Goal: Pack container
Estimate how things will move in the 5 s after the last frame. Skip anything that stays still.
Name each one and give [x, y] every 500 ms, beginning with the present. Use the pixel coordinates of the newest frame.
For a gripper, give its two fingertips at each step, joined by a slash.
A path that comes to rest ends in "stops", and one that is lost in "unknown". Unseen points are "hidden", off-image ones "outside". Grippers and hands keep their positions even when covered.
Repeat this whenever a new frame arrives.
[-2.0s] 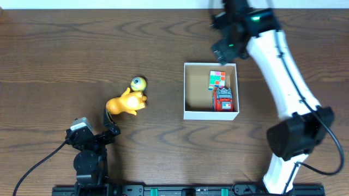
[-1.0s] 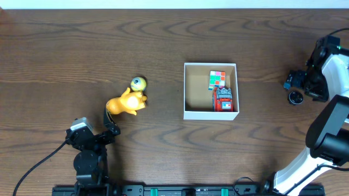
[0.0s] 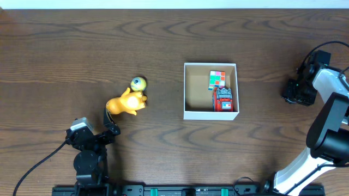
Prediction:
small black round cap: [293, 97] hidden hidden hidden hidden hidden [200, 104] stops
robot's right gripper: [285, 96]/[297, 101] [282, 92]/[294, 96] [252, 54]/[265, 54] [198, 62]/[210, 57] [199, 83]/[210, 77] [202, 96]/[213, 90] [198, 93]/[213, 85] [206, 52]/[226, 44] [267, 43]/[298, 44] [276, 43]/[307, 46] [276, 43]/[307, 46]

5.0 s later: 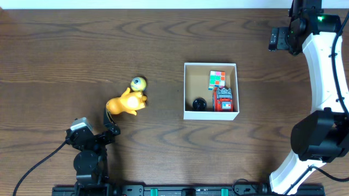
robot's left gripper: [79, 119]/[105, 110] [79, 119]/[105, 110] [76, 118]/[103, 108] [76, 96]/[107, 91] [103, 65]/[128, 80] [116, 74]/[129, 96] [118, 75]/[130, 97] [118, 71]/[130, 94] [119, 73]/[131, 95] [123, 84]/[133, 103] [126, 87]/[135, 105]

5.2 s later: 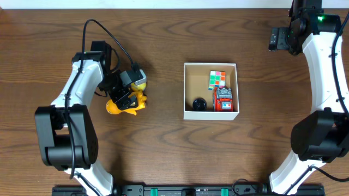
orange toy animal: [127, 103] [127, 103] [126, 106] [129, 85] [144, 43] [167, 36] [182, 40] [192, 51] [209, 66] [201, 81] [197, 85]
robot's left gripper: [127, 89]/[136, 106] [130, 95]/[136, 107] [132, 103]/[132, 103] [132, 71]/[133, 72] [142, 31]/[143, 31] [169, 25]/[170, 25] [184, 35]/[185, 35] [188, 41]/[189, 41] [208, 58]/[209, 58] [199, 75]/[199, 75] [192, 76]/[205, 76]

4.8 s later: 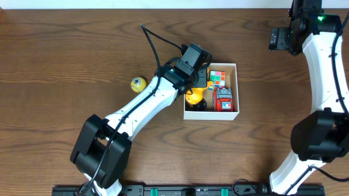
orange toy animal: [197, 85] [197, 84] [197, 84] [197, 81] [197, 86] [197, 92] [198, 93] [198, 93] [199, 92] [197, 89] [197, 89]
robot's left gripper: [198, 76]/[199, 76] [191, 76]/[205, 75] [197, 76]/[198, 76] [194, 72]/[195, 72] [202, 67]/[203, 67] [199, 83]/[199, 83] [196, 84]/[197, 84] [190, 89]/[206, 89] [183, 72]/[203, 70] [156, 73]/[179, 69] [127, 72]/[153, 66]

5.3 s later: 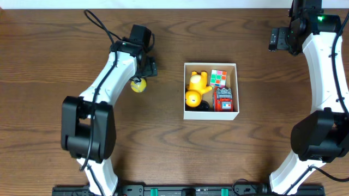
yellow ball with eye: [139, 84] [143, 85] [145, 84] [163, 65] [202, 59] hidden [208, 100] stops
robot's left gripper: [125, 75]/[149, 71] [133, 87]/[156, 84] [142, 86]/[148, 86] [162, 55]/[169, 54] [204, 66]/[211, 68] [210, 87]/[219, 91] [198, 83]/[222, 90] [154, 45]/[180, 45] [89, 45]/[114, 36] [78, 47]/[103, 37] [78, 47]/[103, 37]

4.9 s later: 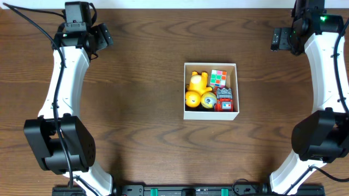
robot's right gripper: [278, 44]/[309, 46] [278, 44]/[309, 46] [278, 44]/[309, 46] [278, 43]/[309, 46] [300, 16]/[345, 20] [282, 81]/[320, 85] [266, 104]/[297, 107] [264, 108]/[294, 111] stops

